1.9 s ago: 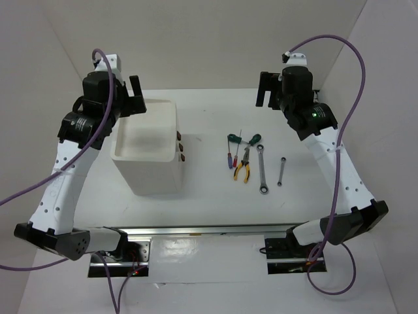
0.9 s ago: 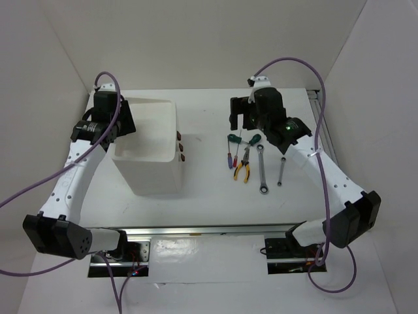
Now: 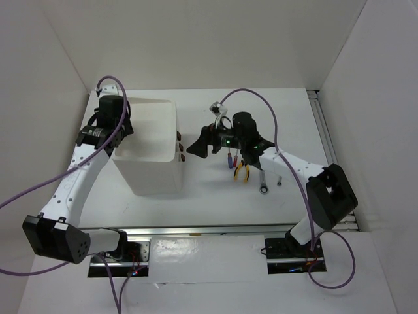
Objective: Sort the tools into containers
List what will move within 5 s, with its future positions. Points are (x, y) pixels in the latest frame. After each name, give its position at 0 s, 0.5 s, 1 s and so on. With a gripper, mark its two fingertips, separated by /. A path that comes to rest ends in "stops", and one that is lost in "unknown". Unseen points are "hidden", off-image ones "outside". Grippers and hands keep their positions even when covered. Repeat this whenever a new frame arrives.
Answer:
white top drawer with brown handle: (158, 136) (158, 136) (158, 136) (158, 136) (158, 136) (158, 136) (161, 136) (182, 135) stops
robot's left gripper: (111, 128)/(124, 125) (113, 127)/(129, 123) (113, 128)/(130, 124) (113, 129)/(132, 124) stops
robot's right gripper: (187, 149)/(198, 141) (183, 150)/(191, 142) (181, 145)/(187, 139) (179, 142)/(184, 137) (178, 138)/(181, 134) (179, 137)/(180, 136) (182, 135)/(182, 135) (205, 132)/(205, 132) (221, 119)/(235, 117) (236, 130)/(253, 126) (233, 142)/(248, 136)

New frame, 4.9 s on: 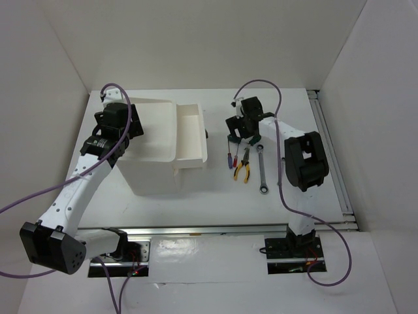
stubby green screwdriver: (237, 139) (236, 140) (235, 140) (235, 140) (235, 138) (236, 122) (210, 115) (190, 129) (192, 137) (196, 137) (197, 137)
robot's right gripper: (234, 139)/(250, 133) (227, 143)/(241, 136) (229, 144)/(237, 139) (231, 142)/(236, 139) (231, 141)/(236, 138) (232, 122)/(237, 120) (210, 96)/(217, 95) (181, 125)/(196, 122) (217, 101)/(239, 101) (248, 136)/(266, 139) (246, 140)/(261, 143)

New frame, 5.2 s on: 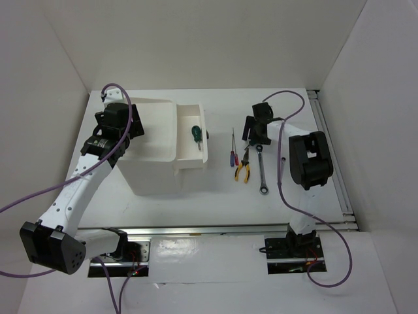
white top drawer with brown handle: (185, 135) (185, 135) (185, 135) (185, 135) (185, 135) (185, 135) (184, 135) (177, 135) (165, 136) (158, 136) (158, 136)
stubby green screwdriver: (253, 141) (251, 139) (250, 138) (238, 104) (198, 125) hidden hidden (180, 142) hidden hidden hidden
robot's right gripper: (246, 140)/(260, 143) (245, 136)/(257, 138) (247, 136)/(254, 137) (234, 95)/(241, 96) (192, 118)/(199, 118) (197, 110)/(209, 109) (206, 122)/(206, 122) (197, 130)/(197, 130) (182, 136)/(182, 136) (179, 138)/(188, 137) (200, 145)/(214, 145)

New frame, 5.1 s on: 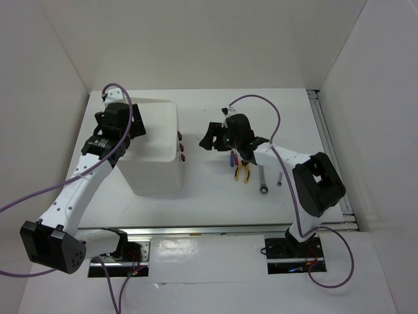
white middle drawer with brown handle: (161, 148) (161, 148) (161, 148) (161, 148) (161, 148) (163, 148) (180, 147) (187, 147) stops
robot's right gripper: (199, 144)/(212, 144) (180, 150)/(185, 149) (179, 148)/(182, 146) (179, 148)/(182, 146) (180, 148)/(181, 147) (182, 146)/(182, 146) (203, 144)/(203, 144) (218, 138)/(227, 136) (224, 148)/(235, 148) (228, 161)/(238, 160) (227, 158)/(237, 157)

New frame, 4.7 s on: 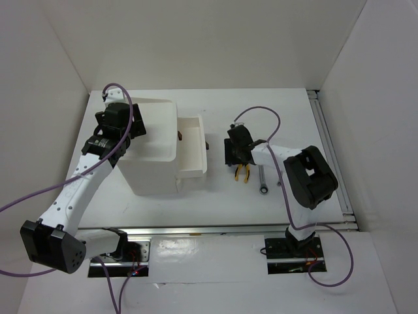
blue-handled screwdriver: (231, 152) (229, 152) (228, 152) (227, 150) (228, 146) (211, 136) (200, 142) (198, 154) stops
robot's right gripper: (227, 161)/(236, 160) (225, 156)/(235, 155) (223, 157)/(233, 156) (224, 157)/(230, 157) (227, 155)/(230, 155) (212, 131)/(215, 131) (189, 149)/(201, 148) (222, 129)/(242, 130) (235, 154)/(249, 154) (229, 156)/(241, 155) (226, 155)/(238, 154)

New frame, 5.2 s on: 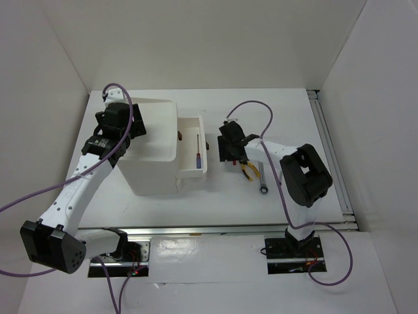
white middle drawer with brown handle: (187, 147) (187, 147) (187, 147) (187, 147) (187, 147) (187, 147) (187, 147) (187, 147) (186, 147) (175, 148) (161, 148)
blue-handled screwdriver: (198, 154) (198, 154) (198, 154) (198, 154) (198, 154) (198, 154) (197, 154) (197, 154) (196, 154) (184, 155) hidden
red-handled screwdriver: (234, 149) (234, 149) (234, 149) (234, 149) (230, 147) (203, 132) (200, 149) (201, 151) (200, 151) (188, 153) hidden
robot's right gripper: (223, 158)/(234, 157) (222, 159)/(234, 158) (229, 158)/(239, 158) (229, 160)/(237, 160) (230, 158)/(230, 158) (206, 146)/(206, 146) (192, 154)/(205, 153) (216, 143)/(216, 143) (209, 147)/(209, 147) (197, 149)/(197, 149) (182, 153)/(182, 153)

